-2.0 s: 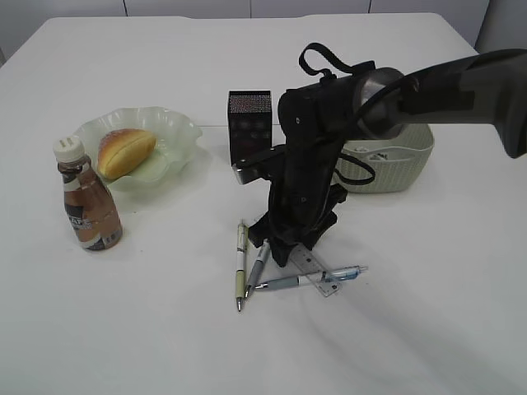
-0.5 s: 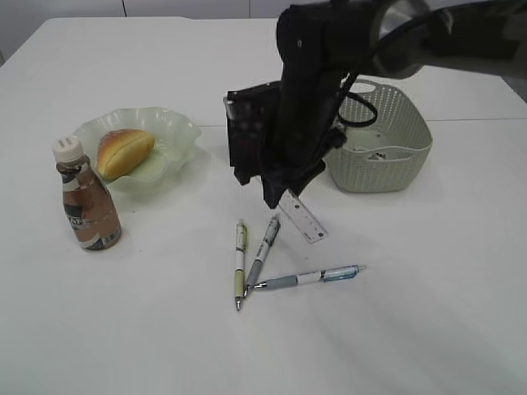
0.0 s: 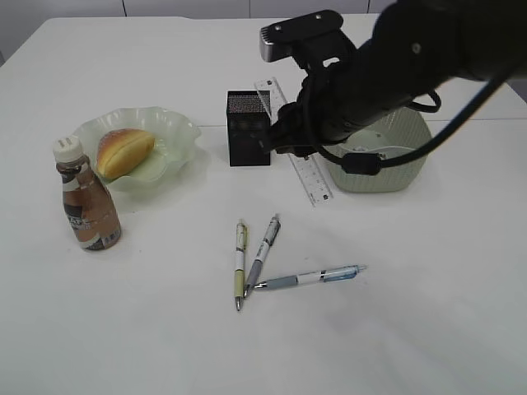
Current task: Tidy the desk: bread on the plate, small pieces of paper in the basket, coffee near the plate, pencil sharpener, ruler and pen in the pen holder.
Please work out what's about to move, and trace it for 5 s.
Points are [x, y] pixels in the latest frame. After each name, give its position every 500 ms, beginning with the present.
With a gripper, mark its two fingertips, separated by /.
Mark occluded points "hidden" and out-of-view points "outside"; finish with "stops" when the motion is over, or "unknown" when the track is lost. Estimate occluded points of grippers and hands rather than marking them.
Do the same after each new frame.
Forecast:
clear plastic ruler: [294, 142] [275, 79] [271, 69] [268, 59] [264, 49] [262, 51] [260, 54] [259, 62] [259, 72] [259, 72] [259, 79]
robot's right gripper: [280, 147]/[298, 139] [260, 77]/[279, 69] [255, 26]/[275, 19] [249, 15]/[268, 10] [256, 45]/[273, 41] [253, 50]/[269, 47] [252, 55]/[268, 53] [250, 61]/[266, 58] [250, 74]/[265, 72] stops

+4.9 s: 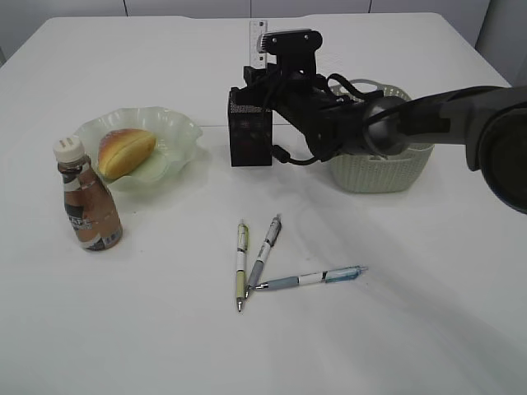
clear plastic ruler: [259, 72] [262, 110] stops
robot's right gripper: [248, 76]/[267, 73] [248, 78]/[270, 75] [251, 59]/[273, 56] [264, 30]/[288, 25] [302, 8]/[333, 7] [327, 27]/[361, 30] [322, 43]/[357, 48] [330, 46]/[365, 50] [330, 43]/[366, 53] [326, 44]/[363, 57] [269, 157]/[302, 164]

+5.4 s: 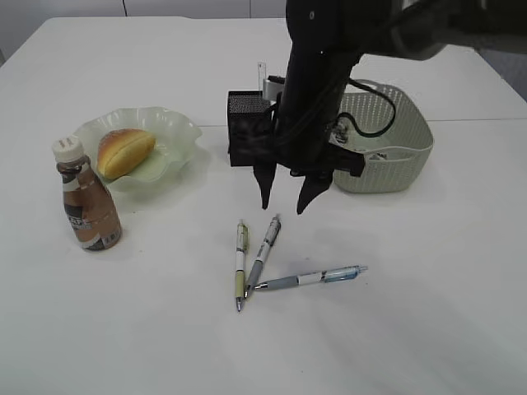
gray and white pen: [263, 256] [263, 256] [263, 256] [263, 256] [263, 256] [266, 257] [269, 258] [272, 258] [273, 251] [275, 236] [267, 206]
robot's right gripper: [266, 205]/[297, 210] [257, 217]/[286, 223] [256, 222]/[283, 229] [259, 238]/[286, 245] [260, 244]/[287, 250] [266, 243]/[288, 248] [268, 246]/[290, 252] [275, 246]/[288, 250] [276, 240]/[282, 243] [279, 240]/[287, 241] [252, 177]/[260, 177]

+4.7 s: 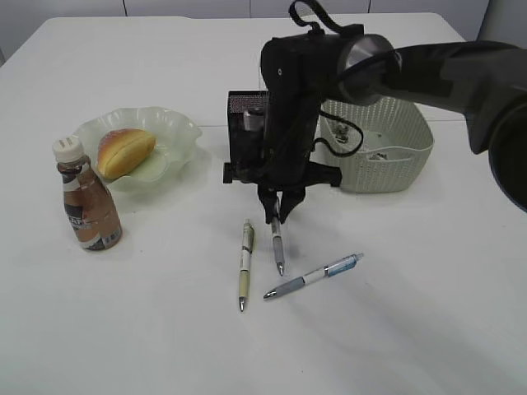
gray and white pen: [277, 230] [259, 186] [275, 143] [297, 60] [316, 42] [319, 33] [287, 24] [269, 30] [265, 43] [263, 53] [260, 70]
robot's right gripper: [270, 217]/[278, 217] [250, 173]/[257, 173] [265, 128]/[272, 126] [284, 41]/[292, 39] [288, 19]/[296, 16] [309, 17]/[316, 15] outside [268, 5]/[274, 5] [266, 31]/[272, 30] [263, 43]/[269, 43] [257, 60]/[265, 60]

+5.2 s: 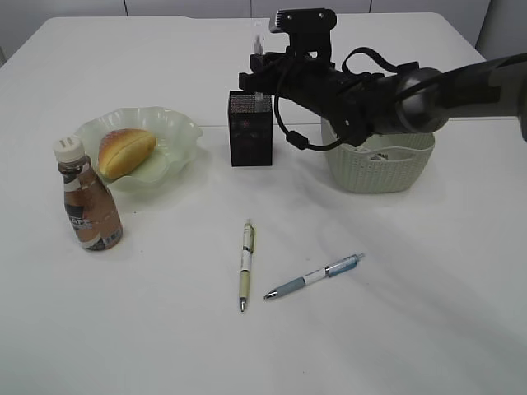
gray and white pen: [259, 78] [247, 118] [247, 118] [247, 118] [247, 118] [247, 118] [247, 118] hidden hidden hidden hidden
robot's right gripper: [254, 64]/[268, 62] [255, 64]/[277, 62] [298, 36]/[318, 37] [296, 102]/[320, 103] [264, 161]/[293, 161] [229, 215]/[274, 220] [229, 230]/[271, 233] [228, 237]/[268, 237] [221, 245]/[261, 246] [213, 255]/[252, 257] [215, 255]/[255, 254]

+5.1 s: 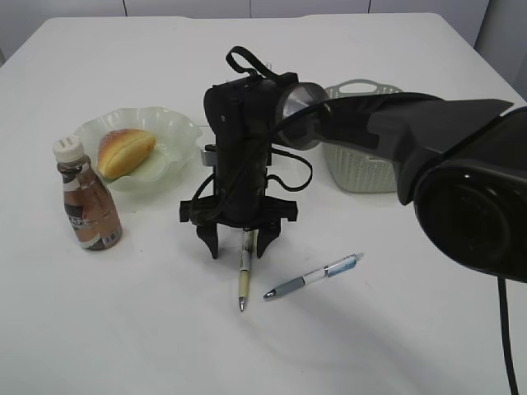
yellow-green and white pen: [245, 265] [245, 265] [239, 259] [238, 232] [258, 197] [278, 154] [284, 98] [287, 38] [271, 30] [261, 28] [271, 49]
robot's right gripper: [217, 254]/[257, 253] [222, 254]/[254, 252] [235, 253]/[241, 253] [227, 224]/[234, 223] [255, 187]/[262, 184] [271, 153]/[278, 149] [284, 61]/[291, 57] [281, 18]/[288, 16] [275, 7]/[281, 6] [259, 15]/[265, 14] [268, 42]/[274, 42]

